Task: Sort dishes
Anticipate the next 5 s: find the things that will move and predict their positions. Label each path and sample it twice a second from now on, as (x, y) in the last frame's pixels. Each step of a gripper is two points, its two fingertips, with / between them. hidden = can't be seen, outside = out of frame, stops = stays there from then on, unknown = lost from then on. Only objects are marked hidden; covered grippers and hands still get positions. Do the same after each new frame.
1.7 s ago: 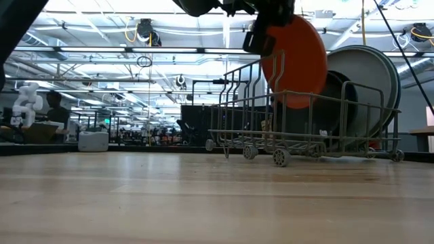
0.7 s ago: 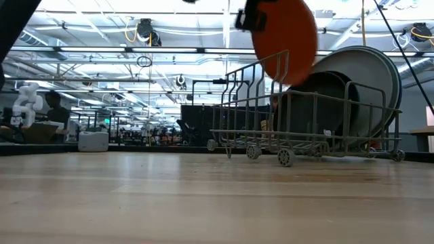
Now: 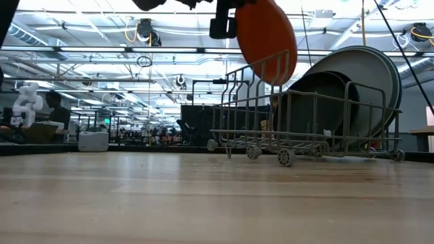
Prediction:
orange plate: (267, 39) (266, 33) (272, 29) (272, 29) (271, 29) (263, 15) (242, 13) (247, 21) (253, 6) (255, 2) (248, 4)
robot's right gripper: outside outside outside outside (281, 4)/(290, 3) outside outside (241, 0)/outside (240, 3)/outside outside outside

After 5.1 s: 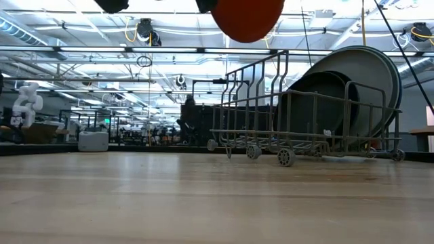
orange plate: (247, 5) (245, 5) (258, 7) (285, 45) (297, 77) (297, 95) (298, 100) (300, 97) (301, 96) (300, 99) (296, 101)
robot's right gripper: outside outside outside (299, 31)/(301, 31) (303, 66)/(305, 66) (303, 82)/(304, 81) (302, 87)/(306, 85) (301, 86)/(314, 78) (299, 76)/(309, 68) (287, 78)/(296, 68) (282, 89)/(293, 81)

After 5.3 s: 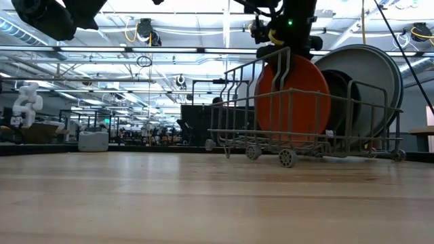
robot's left gripper: outside outside outside outside outside outside outside outside (125, 10)/(125, 10) (115, 42)/(115, 42) (96, 44)/(96, 44)
robot's right gripper: (278, 93)/(289, 87) (264, 90)/(271, 84) (248, 86)/(255, 77) (235, 78)/(239, 66) (221, 45)/(230, 27) outside outside outside outside outside outside

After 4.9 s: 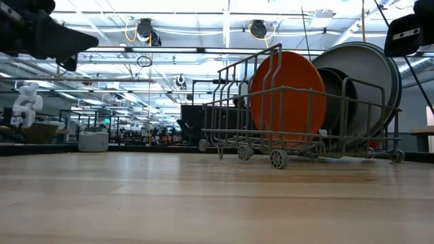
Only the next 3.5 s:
robot's left gripper: (98, 42)/(98, 42) (96, 58)/(96, 58) stops
robot's right gripper: outside (424, 10)/(424, 10) stops

